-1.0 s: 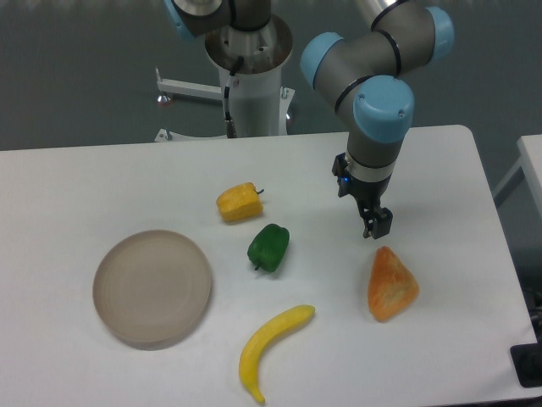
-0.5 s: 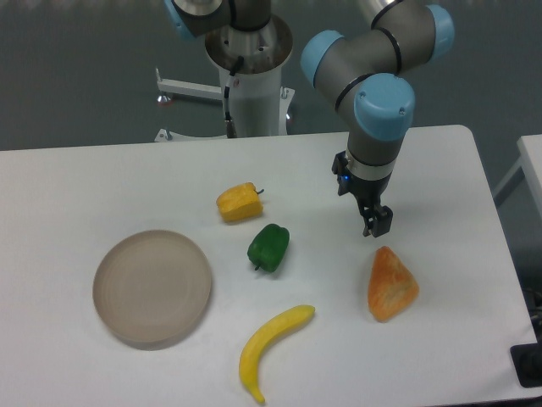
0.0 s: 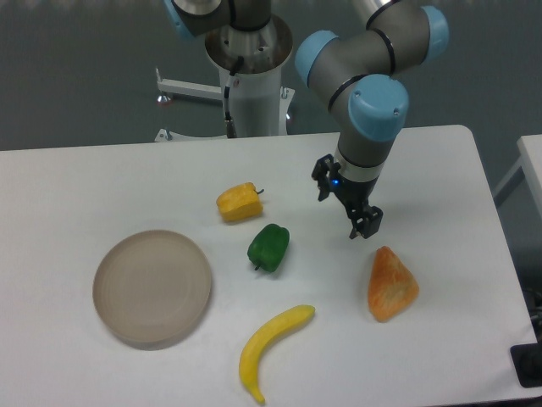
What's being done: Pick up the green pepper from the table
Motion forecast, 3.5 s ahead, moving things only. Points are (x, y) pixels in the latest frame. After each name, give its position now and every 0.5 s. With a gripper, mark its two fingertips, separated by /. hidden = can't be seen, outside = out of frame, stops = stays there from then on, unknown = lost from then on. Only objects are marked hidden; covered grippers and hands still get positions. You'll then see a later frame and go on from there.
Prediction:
green pepper: (268, 248) (268, 248) (268, 248) (272, 250) (277, 254) (287, 253) (316, 236) (344, 219)
gripper: (356, 236)/(327, 202) (321, 239)/(286, 210) (291, 242)/(256, 216) (284, 252)/(248, 229) (276, 253)/(263, 245) (294, 259)/(286, 254) (337, 227)/(330, 220) (361, 218)/(355, 210)

